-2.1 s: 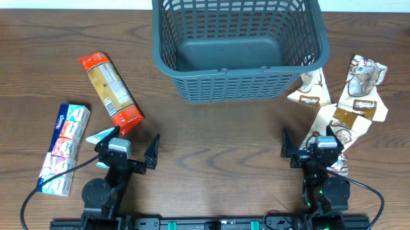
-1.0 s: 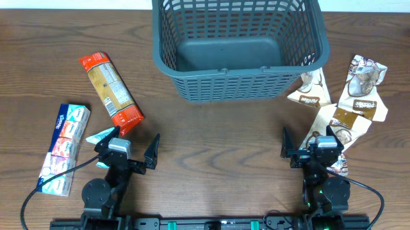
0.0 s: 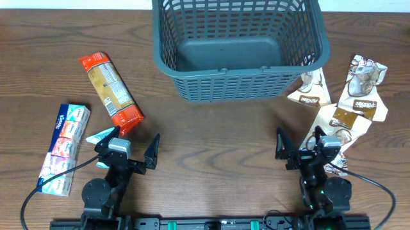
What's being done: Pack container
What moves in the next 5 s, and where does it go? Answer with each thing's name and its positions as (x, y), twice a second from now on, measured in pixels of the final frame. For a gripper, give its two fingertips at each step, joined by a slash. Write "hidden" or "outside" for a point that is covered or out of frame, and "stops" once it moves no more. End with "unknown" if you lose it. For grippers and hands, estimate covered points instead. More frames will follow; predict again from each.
grey plastic basket: (240, 47) (240, 47) (240, 47) (240, 47) (240, 47) (239, 47) (237, 47) (230, 47) (223, 47) (216, 47) (211, 47)
robot's left gripper: (121, 127)/(154, 135) (121, 127)/(154, 135) (121, 127)/(154, 135) (118, 128)/(151, 134) (113, 128)/(147, 133) (105, 129)/(140, 131) stops
robot's right gripper: (282, 129)/(313, 127) (320, 123)/(365, 126) (380, 41)/outside (403, 35)/(403, 35) (364, 37)/(364, 37) (337, 31)/(337, 31) (320, 32)/(320, 32) (312, 32)/(312, 32) (307, 31)/(307, 31) (299, 36)/(319, 30) (316, 54)/(350, 51)

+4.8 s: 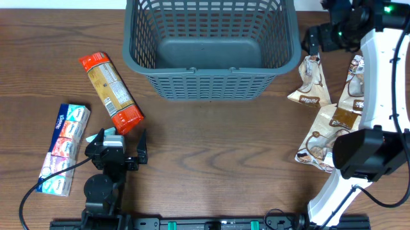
cream and brown pouch: (311, 83) (311, 83) (311, 83) (312, 82) (319, 71) (326, 38) (281, 33) (224, 53) (228, 68) (231, 70) (231, 70)
robot's right gripper: (308, 46)/(342, 41) (315, 60)/(348, 59) (297, 85)/(325, 86) (309, 86)/(313, 86) (312, 85)/(312, 85) (354, 12)/(354, 12) (259, 13)/(259, 13) (222, 59)/(222, 59) (221, 71)/(225, 48) (327, 9)/outside (404, 62)/outside

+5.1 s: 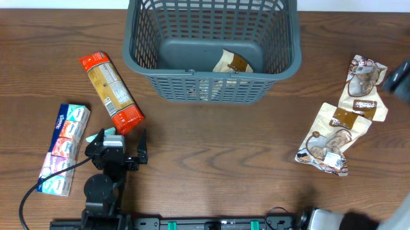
cream and brown pouch: (332, 139) (332, 139) (332, 139) (332, 139) (327, 134) (292, 93) (257, 53) (231, 49) (217, 57) (198, 54) (192, 52)
robot's right gripper: (395, 80)/outside (352, 127)/(382, 154) (333, 127)/(360, 150) (324, 131)/(347, 149) (333, 134)/(334, 134) (363, 43)/(363, 44) (265, 13)/(265, 12) (220, 46)/(220, 46) (216, 71)/(219, 61) outside (389, 51)/outside

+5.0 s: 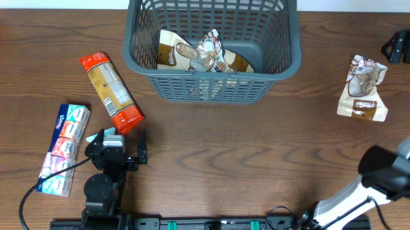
cream and brown pouch: (363, 89) (363, 89) (363, 89) (355, 86) (339, 54) (321, 15) (230, 26) (198, 56) (195, 65) (195, 67) (195, 68)
robot's left gripper: (105, 130)/(140, 131) (105, 130)/(139, 131) (105, 130)/(139, 131) (105, 130)/(139, 131) (105, 130)/(139, 131) (105, 130)/(139, 131) (105, 130)/(139, 131) (105, 130)/(139, 131) (105, 131)/(139, 131) (42, 129)/(91, 119) (46, 102)/(96, 100)
robot's right gripper: (389, 51)/outside (370, 80)/(402, 88) (362, 84)/(391, 92) (350, 89)/(364, 92) (344, 81)/(345, 81) outside (221, 17)/(221, 15) (194, 68)/(194, 53) (215, 32)/outside (337, 18)/(379, 1) (326, 37)/(358, 32)

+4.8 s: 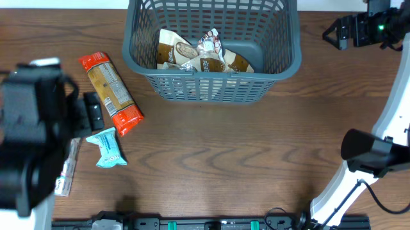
orange-ended spaghetti pack: (111, 93) (111, 93) (111, 93) (111, 93) (111, 93) (114, 91) (114, 92) (88, 62) (92, 46) (179, 20) (220, 32)
robot's left gripper: (35, 106)/(88, 100) (55, 86)/(98, 77) (70, 78)/(103, 64) (86, 85)/(115, 73) (101, 98)/(127, 87) (112, 94)/(118, 91) (113, 95)/(114, 94) (84, 60)/(86, 59) (83, 44)/(86, 45) outside (216, 34)/(216, 36)
robot's right gripper: (328, 35)/(361, 29) (326, 37)/(359, 32) (315, 55)/(344, 54) (314, 57)/(342, 56) (314, 57)/(342, 56) (314, 57)/(342, 56) (314, 57)/(342, 56) (313, 58)/(342, 57) (344, 56)/(375, 63) (370, 63)/(400, 76) (370, 64)/(400, 77)

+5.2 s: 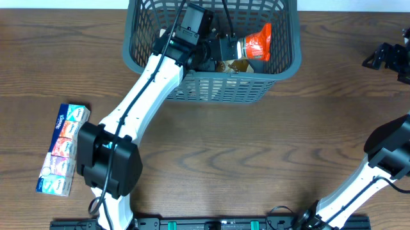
cream and brown pouch: (195, 68) hidden (191, 79) stops
orange-ended spaghetti pack: (219, 49) (221, 66) stops
colourful tissue multipack: (63, 149) (63, 149) (63, 149) (63, 149) (63, 149) (63, 149) (63, 149) (64, 149) (67, 147) (58, 125) (41, 95)
robot's left gripper: (214, 48)/(214, 50) (207, 26)/(213, 61) (94, 20)/(139, 56) outside/(45, 111) (8, 102)/(52, 101) (35, 116)/(69, 114) (37, 130)/(69, 128) (54, 145)/(84, 143) (66, 147)/(79, 146) (65, 134)/(73, 133) (36, 43)/(49, 45)

